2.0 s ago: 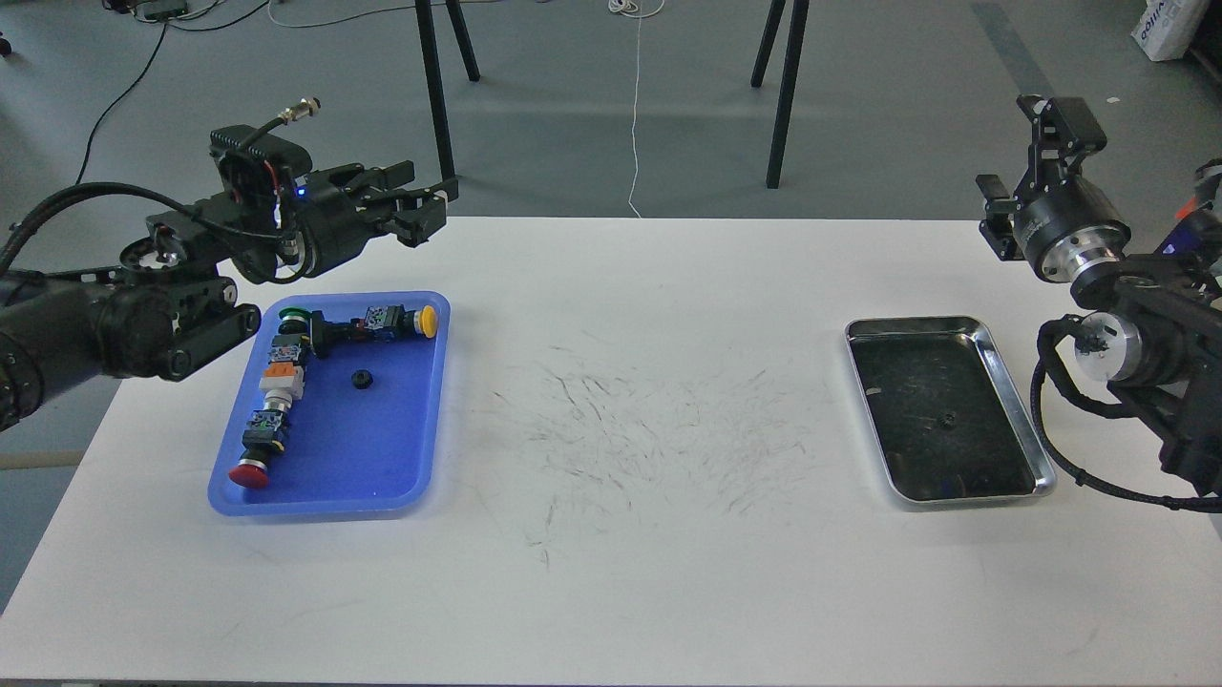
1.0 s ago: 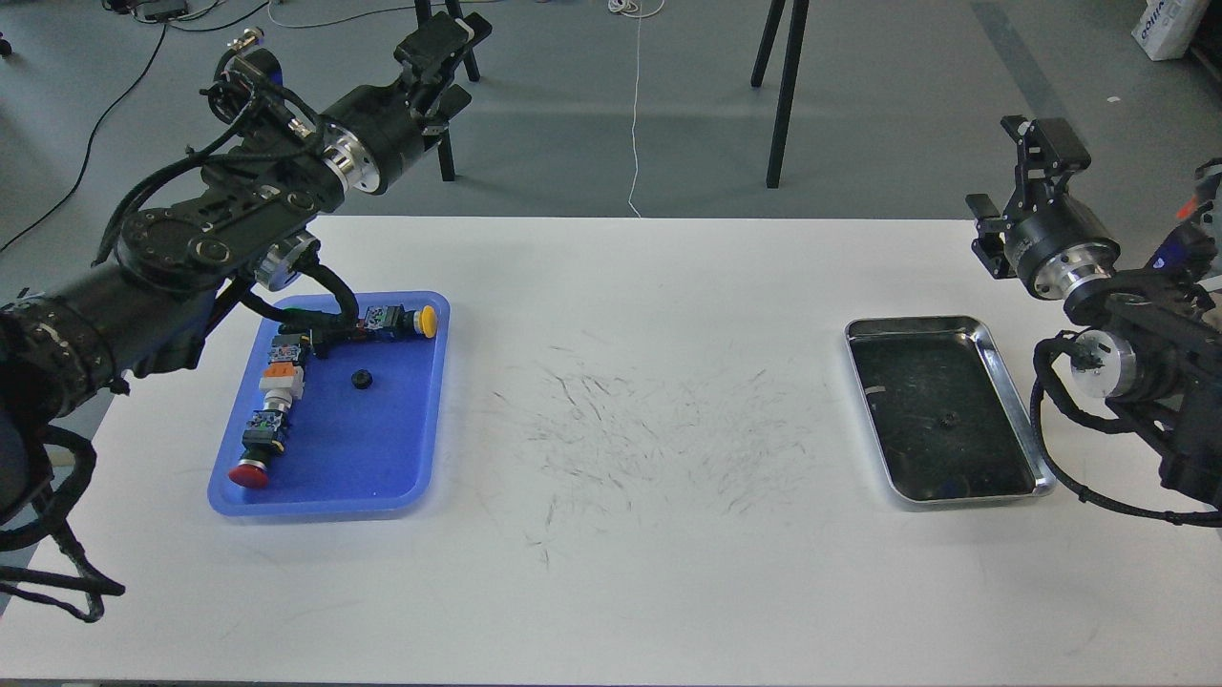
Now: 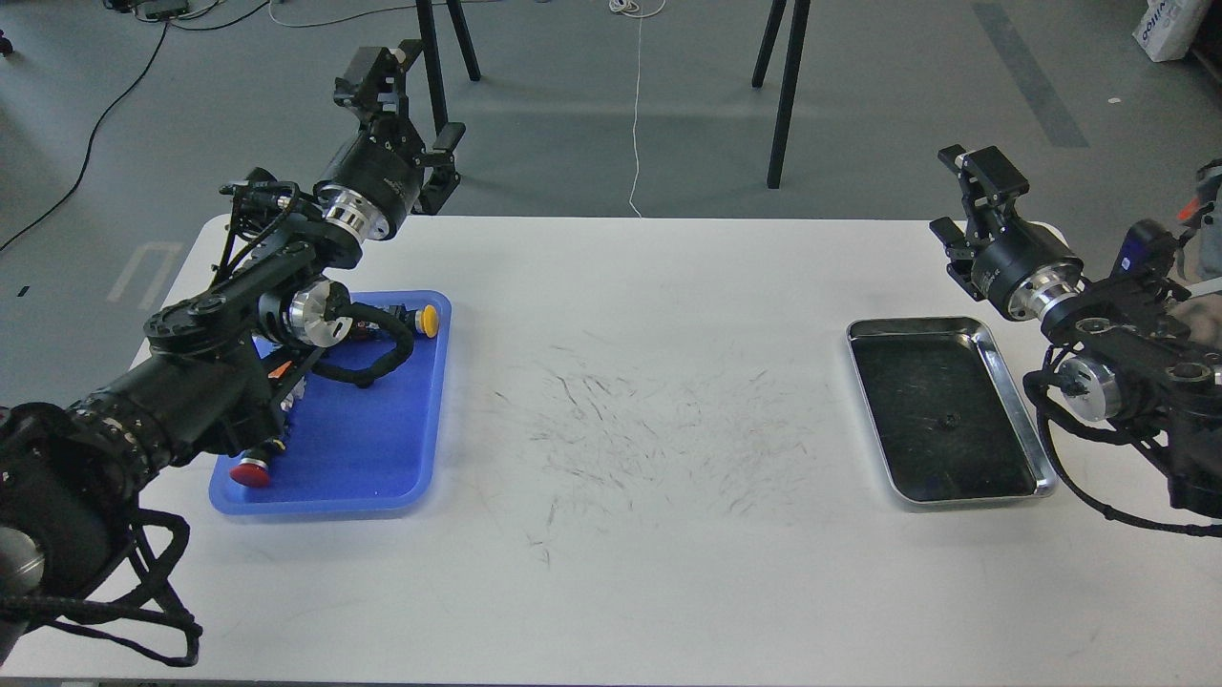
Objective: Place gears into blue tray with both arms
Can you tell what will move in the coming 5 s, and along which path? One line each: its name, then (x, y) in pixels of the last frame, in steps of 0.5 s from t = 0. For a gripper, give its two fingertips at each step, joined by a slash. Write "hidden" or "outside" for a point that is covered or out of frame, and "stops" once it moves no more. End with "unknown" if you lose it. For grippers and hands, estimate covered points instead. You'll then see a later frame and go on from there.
robot's left gripper: (410, 50)/(449, 125) (409, 83)/(445, 154) (408, 84)/(444, 156) (412, 85)/(445, 156) (414, 86)/(446, 157) (414, 99)/(444, 169) stops
robot's right gripper: (939, 158)/(934, 222) (875, 246)/(917, 274) (900, 335)/(958, 327) (917, 372)/(973, 340) (926, 410)/(974, 366) (921, 422)/(962, 385) (926, 433)/(963, 401) (941, 435)/(975, 407) (945, 429)/(969, 409) (945, 422)/(959, 411) (930, 401)/(943, 391)

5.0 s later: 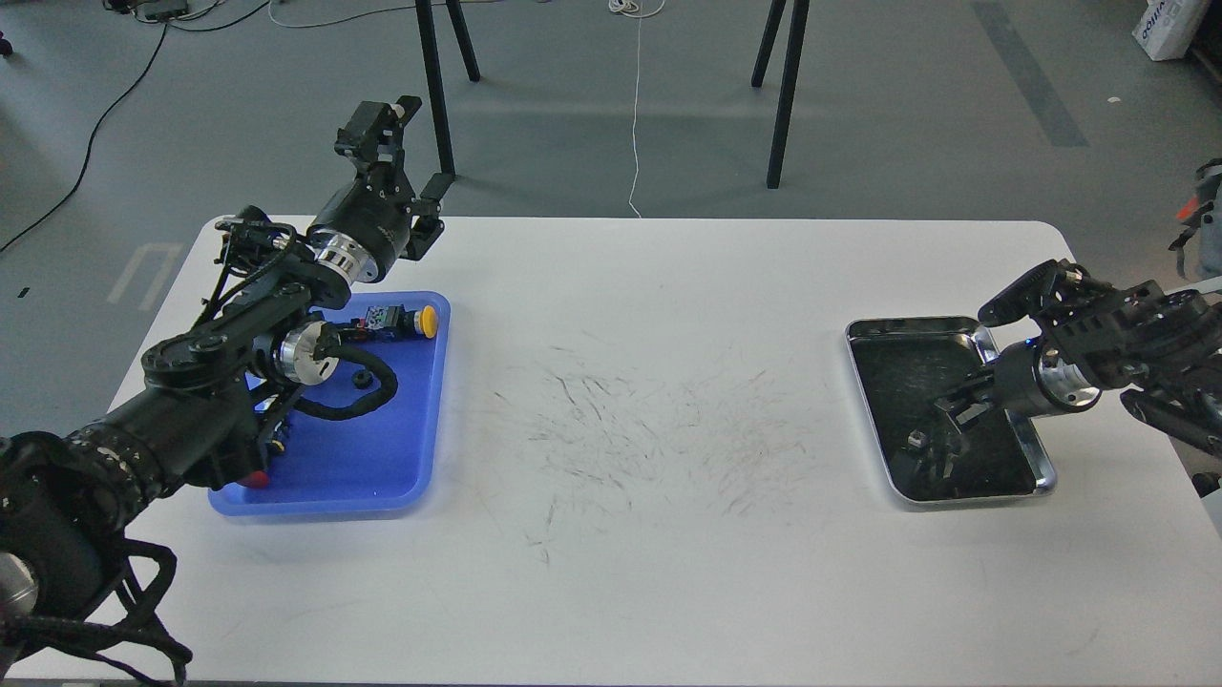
small black gear: (943, 405) (924, 340) (831, 340) (730, 376) (678, 405) (627, 428) (589, 436) (577, 450) (581, 444) stops
robot's left gripper: (411, 104)/(440, 174) (412, 105)/(441, 175) (411, 105)/(440, 175) (403, 108)/(432, 178) (399, 109)/(429, 178) (387, 105)/(417, 175) (378, 104)/(408, 173) stops
robot's right gripper: (931, 403)/(944, 393) (911, 348)/(924, 341) (824, 341)/(835, 340) (719, 382)/(729, 381) (672, 409)/(681, 408) (632, 429)/(641, 424) (583, 437)/(593, 434) (575, 453)/(585, 450) (581, 453)/(591, 450) (584, 464)/(599, 459) (578, 468)/(614, 458)

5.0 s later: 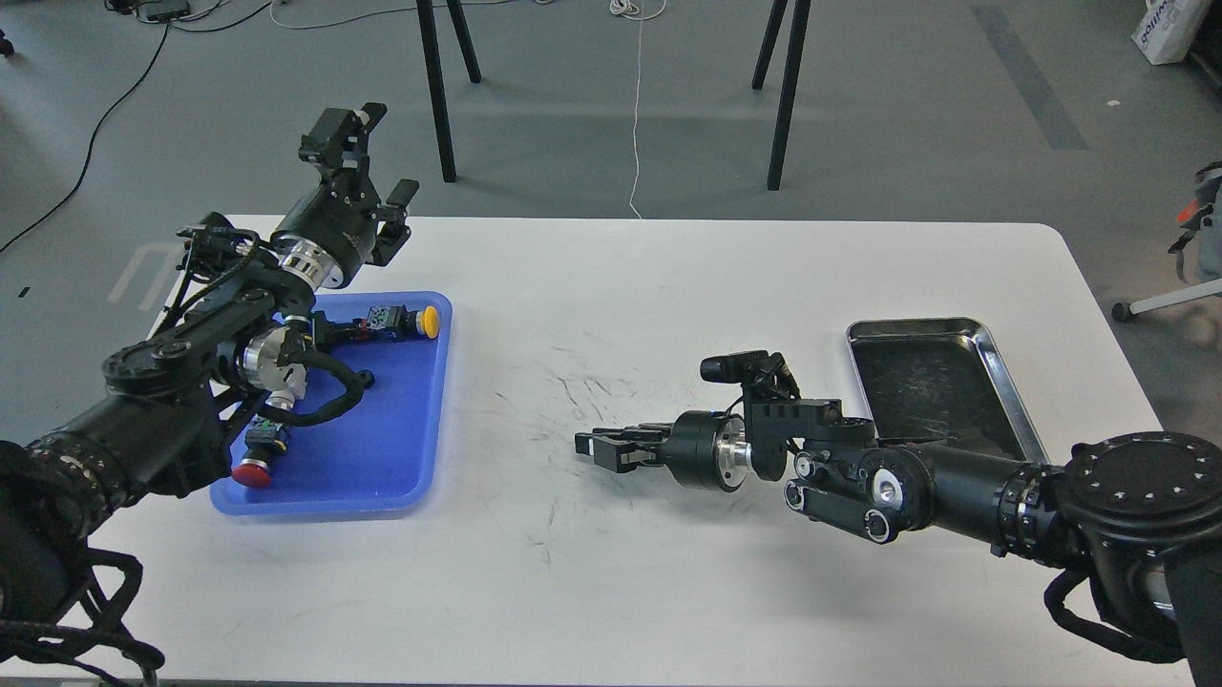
robot's left gripper: (376, 111)/(406, 180) (379, 110)/(408, 179) (378, 109)/(408, 178) (382, 111)/(410, 180) (420, 117)/(431, 183) (537, 169)/(510, 209) (604, 279)/(556, 278) (635, 371)/(587, 334) (622, 425)/(585, 374) (611, 451)/(582, 402) (612, 459)/(588, 416)
robot's right gripper: (578, 467)/(614, 457) (579, 439)/(626, 433) (581, 429)/(629, 408) (589, 287)/(642, 281) (677, 104)/(715, 144) outside/(804, 59) outside/(847, 44) outside/(865, 23) outside/(871, 14) stops

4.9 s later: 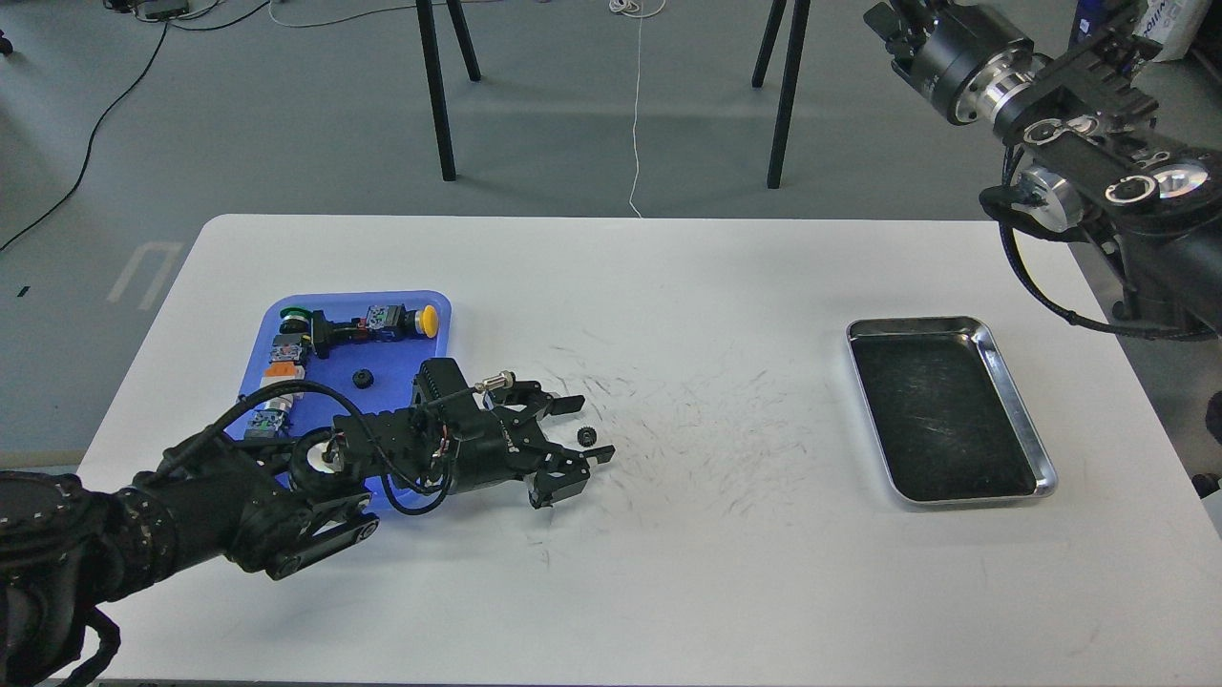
small black gear: (586, 437) (586, 437) (588, 437) (591, 430) (595, 404) (571, 366) (522, 354) (454, 366) (405, 393) (386, 420) (376, 427)
robot's left gripper: (611, 454)/(585, 409) (614, 458)/(595, 422) (606, 452)/(595, 431) (606, 437)/(600, 426) (614, 416)/(608, 406) (595, 366)/(588, 354) (537, 359)/(530, 347) (462, 362)/(455, 349) (420, 395)/(412, 382) (405, 425)/(398, 411) (394, 430)/(385, 415)

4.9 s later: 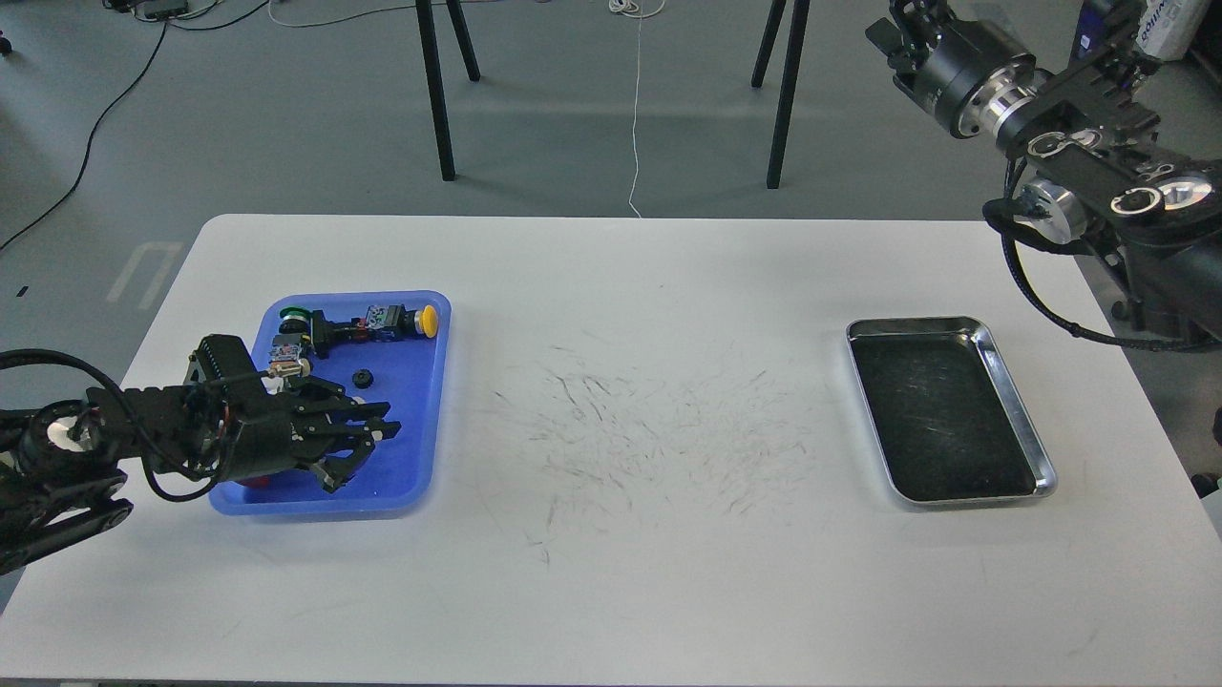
robot's left gripper: (396, 430)/(388, 415) (393, 443)/(372, 403) (385, 416)/(358, 370) (384, 306)/(329, 270) (418, 211)/(361, 201) (429, 116)/(397, 158) (418, 66)/(431, 137) (394, 96)/(435, 165) (382, 93)/(431, 160) (387, 128)/(432, 193) (396, 143)/(440, 207)
robot's right gripper: outside/(869, 26) outside/(869, 61) (868, 32)/(873, 99) (864, 72)/(867, 138) (880, 97)/(878, 163) (906, 132)/(889, 198) (932, 148)/(895, 215) (950, 166)/(893, 224) (951, 191)/(892, 246) (945, 179)/(886, 235) (943, 166)/(884, 223)

